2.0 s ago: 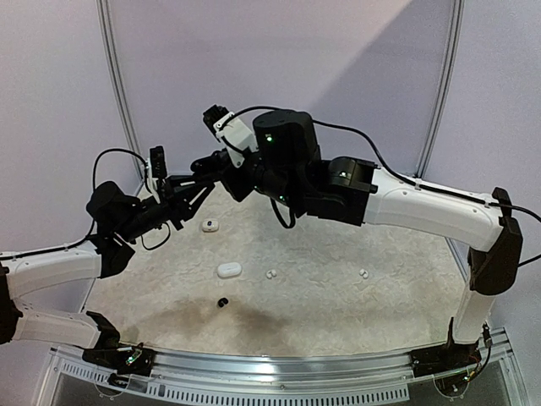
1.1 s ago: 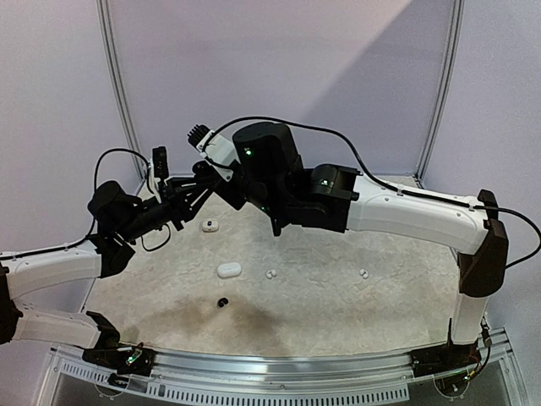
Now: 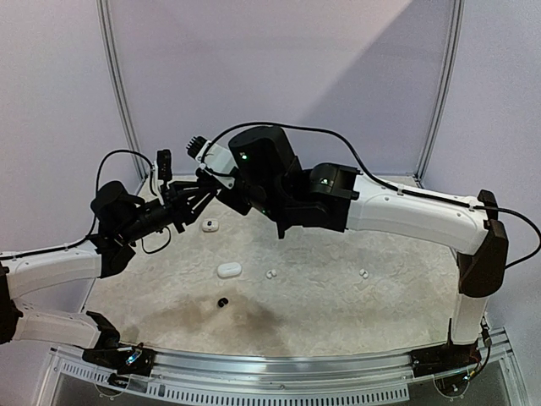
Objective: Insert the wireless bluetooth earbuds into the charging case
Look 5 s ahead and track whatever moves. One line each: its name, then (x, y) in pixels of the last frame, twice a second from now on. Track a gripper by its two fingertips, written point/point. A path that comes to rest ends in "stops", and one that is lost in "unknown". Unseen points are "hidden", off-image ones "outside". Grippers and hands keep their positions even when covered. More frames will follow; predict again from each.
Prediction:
black charging case: (212, 178) (208, 171) (205, 165) (199, 168) (194, 170) (194, 171) (194, 172) (194, 172) (210, 187) (222, 200) (223, 205)
black earbud: hidden hidden (245, 271) (247, 269) (249, 267) (249, 267) (248, 269) (246, 271) (253, 198) (233, 174) hidden
robot's left gripper: (211, 184)/(214, 188) (209, 179)/(212, 183) (206, 175)/(209, 179) (199, 179)/(203, 181) (192, 180)/(197, 182) (193, 181)/(198, 183) (193, 181)/(197, 183) (192, 181)/(197, 183) (205, 191)/(209, 196) (220, 207)/(220, 214) (221, 210)/(220, 219)
robot's right gripper: (221, 176)/(227, 168) (223, 190)/(228, 181) (227, 196)/(230, 190) (239, 174)/(251, 166) (245, 245)/(255, 241) (250, 262)/(258, 258) (247, 268)/(253, 265) (244, 270)/(246, 269) (258, 227)/(258, 226) (237, 175)/(237, 173) (231, 203)/(231, 202)

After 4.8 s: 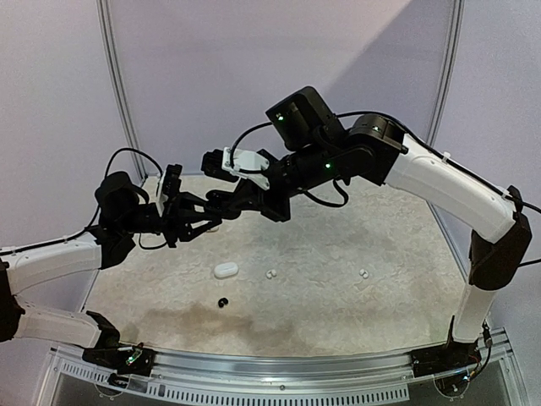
black charging case: (223, 205) (223, 205) (223, 205) (223, 203) (223, 198) (217, 186) (189, 177) (158, 173) (153, 174) (159, 180) (162, 182)
robot's left gripper: (221, 210)/(220, 218) (221, 210)/(220, 219) (222, 210)/(221, 219) (222, 209)/(221, 218) (221, 206)/(221, 214) (218, 196)/(219, 202) (187, 183)/(190, 185) (153, 181)/(158, 182) (156, 192)/(161, 192) (162, 192)/(166, 192) (162, 191)/(166, 191)
robot's right gripper: (230, 207)/(230, 206) (231, 204)/(231, 203) (233, 207)/(233, 205) (234, 207)/(234, 198) (235, 207)/(235, 194) (227, 185)/(232, 167) (248, 180)/(265, 167) (217, 258)/(231, 249) (217, 292)/(226, 285) (221, 299)/(224, 296) (226, 304)/(230, 300)

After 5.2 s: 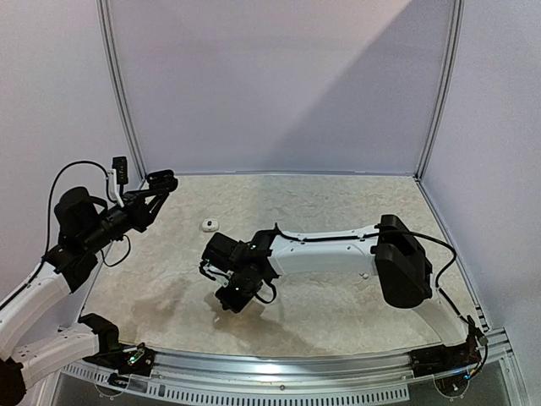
black charging case: (162, 182) (165, 184) (171, 183) (182, 179) (192, 179) (195, 180) (196, 181) (197, 182) (198, 183) stops
robot's left gripper: (162, 191)/(167, 192) (164, 193)/(169, 194) (169, 193)/(174, 196) (182, 183)/(187, 188) (194, 186)/(199, 192) (195, 183)/(200, 189) (196, 184)/(201, 190) (196, 185)/(201, 191) (197, 186)/(202, 192) stops
robot's right gripper: (229, 307)/(232, 303) (229, 306)/(231, 304) (219, 244)/(221, 242) (199, 152)/(203, 151) (189, 173)/(192, 171) (191, 180)/(195, 178) (193, 181)/(196, 179) (195, 180)/(199, 178) (193, 183)/(196, 181) (197, 186)/(200, 184) (198, 184)/(201, 182)

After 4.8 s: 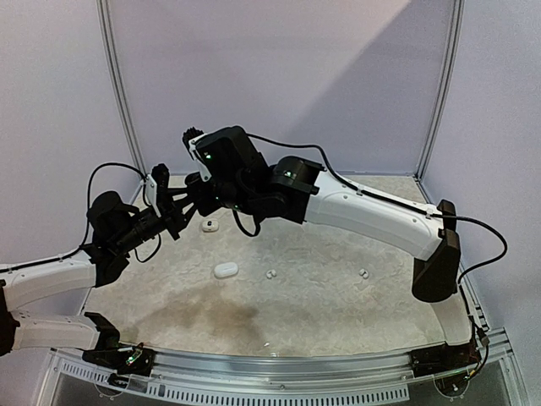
black charging case: (200, 186) (200, 187) (203, 192) (206, 198) (207, 198) (207, 196) (204, 187) (202, 179) (207, 184) (215, 193) (217, 194)
robot's left gripper: (198, 190)/(203, 196) (199, 191)/(204, 197) (201, 198)/(206, 203) (204, 203)/(208, 207) (205, 205)/(209, 209) (205, 205)/(209, 209) (204, 196)/(207, 199) (203, 189)/(206, 193) (206, 192)/(208, 197) (214, 201)/(216, 207) (216, 201)/(218, 207)
robot's right gripper: (199, 184)/(202, 182) (195, 188)/(203, 183) (199, 194)/(207, 189) (204, 204)/(214, 198) (208, 204)/(215, 200) (207, 205)/(215, 200) (206, 197)/(215, 191) (210, 198)/(221, 191) (219, 170)/(230, 164) (215, 168)/(223, 164) (210, 187)/(218, 183)

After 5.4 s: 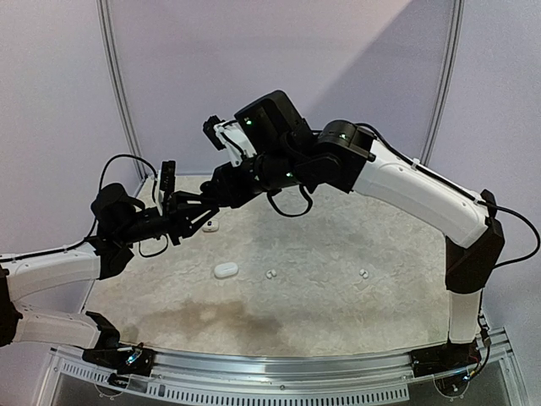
robot's left gripper: (216, 201)/(218, 207) (216, 201)/(218, 207) (217, 203)/(218, 209) (217, 206)/(218, 212) (218, 206)/(218, 212) (218, 206)/(218, 212) (218, 206)/(219, 212) (218, 206)/(219, 213) (218, 206)/(219, 212) (219, 208)/(218, 216) (220, 210)/(218, 218)
robot's right gripper: (210, 190)/(218, 186) (212, 190)/(215, 188) (210, 189)/(212, 188) (207, 186)/(208, 185) (209, 189)/(209, 189) (212, 196)/(217, 191) (212, 195)/(215, 192) (213, 193)/(216, 191) (209, 190)/(211, 188) (202, 195)/(203, 193) (204, 197)/(204, 195)

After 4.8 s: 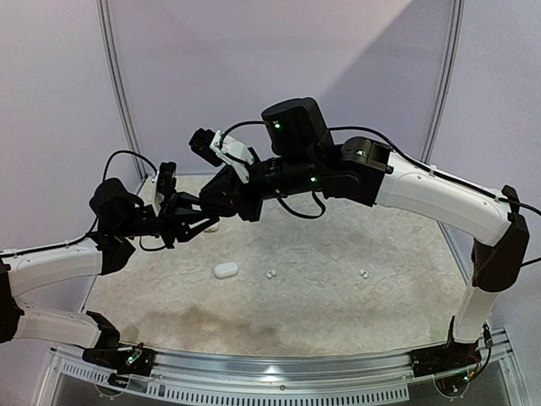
black charging case: (218, 202) (219, 203) (220, 203) (221, 201) (222, 201) (221, 206) (210, 195) (191, 221) (181, 239) stops
robot's left gripper: (219, 209)/(218, 216) (220, 210)/(218, 218) (220, 209)/(218, 217) (220, 208)/(219, 215) (219, 205)/(220, 214) (218, 208)/(220, 217) (211, 194)/(214, 195) (173, 244)/(177, 239) (174, 249)/(185, 231) (161, 239)/(184, 233) (207, 250)/(210, 274)
robot's right gripper: (202, 196)/(203, 194) (207, 199)/(208, 198) (209, 205)/(211, 196) (205, 201)/(209, 187) (216, 157)/(228, 146) (214, 196)/(226, 184) (295, 167)/(315, 161) (319, 197)/(338, 193) (307, 194)/(329, 190) (290, 188)/(320, 177) (316, 200)/(347, 187)

